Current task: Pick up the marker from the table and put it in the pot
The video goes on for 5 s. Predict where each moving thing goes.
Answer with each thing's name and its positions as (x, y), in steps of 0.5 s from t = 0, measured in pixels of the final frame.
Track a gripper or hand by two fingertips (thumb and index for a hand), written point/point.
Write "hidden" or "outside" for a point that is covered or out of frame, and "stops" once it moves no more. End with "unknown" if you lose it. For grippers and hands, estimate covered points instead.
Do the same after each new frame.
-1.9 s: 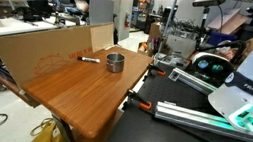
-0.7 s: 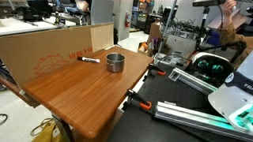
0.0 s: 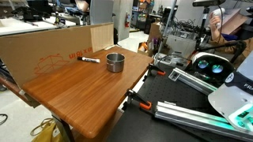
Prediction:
operator's hand: (213, 14)/(219, 19) (204, 23)/(208, 29) (191, 32)/(197, 36) (186, 41)/(189, 44) (181, 49)/(180, 52) (177, 57)/(174, 59) (180, 59)/(176, 63) (182, 62)/(178, 66) (184, 64)/(179, 68) (184, 59)/(179, 63) (188, 53)/(183, 57)
gripper: outside (150, 0)/(146, 8) (136, 15)/(132, 21) (121, 24)/(116, 27) (107, 37)/(101, 40) (103, 49)/(96, 52) (97, 52)/(90, 55) (96, 56)/(88, 60) (95, 58)/(89, 62) (92, 60)/(90, 61) (93, 60)/(91, 61)

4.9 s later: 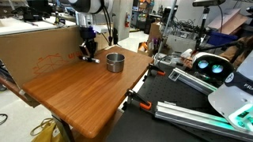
black and white marker: (89, 59) (91, 59) (92, 59) (92, 59) (92, 59) (92, 59) (92, 58) (93, 57) (93, 55) (93, 53) (95, 49)
operator's hand: (187, 56)/(183, 60) (190, 48)/(186, 51) (190, 48)/(185, 51) (189, 53)/(184, 57) (184, 56)/(180, 59) (183, 60)/(178, 64) (182, 62)/(178, 67) (184, 59)/(180, 62) (188, 52)/(184, 56) (191, 46)/(188, 49) (200, 41)/(201, 45)
gripper: (92, 60)/(90, 61) (94, 55)/(92, 56) (98, 49)/(95, 51) (109, 50)/(102, 55) (109, 50)/(101, 56) (107, 52)/(100, 58) (103, 56)/(97, 62) (100, 58)/(97, 60) (99, 58)/(97, 60) (96, 55)/(94, 57) (96, 46)/(93, 48)

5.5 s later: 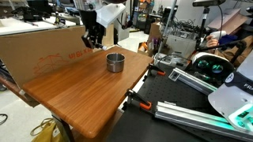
black and white marker: (97, 45) (104, 47) (109, 51) (112, 53) (114, 53) hidden hidden hidden hidden (112, 58) (113, 58)
operator's hand: (210, 36)/(215, 42) (214, 38)/(219, 43) (214, 39)/(219, 45) (214, 41)/(218, 47) (213, 43)/(217, 49) outside outside outside (212, 40)/(215, 45) (212, 31)/(217, 37) (212, 37)/(217, 43)
gripper: (99, 45)/(97, 48) (106, 47)/(103, 50) (112, 51)/(109, 54) (114, 52)/(111, 55) (116, 50)/(113, 53) (118, 50)/(114, 52) (118, 52)/(115, 55) (122, 49)/(112, 57) (122, 46)/(110, 56) (117, 35)/(104, 45) (117, 23)/(102, 32)

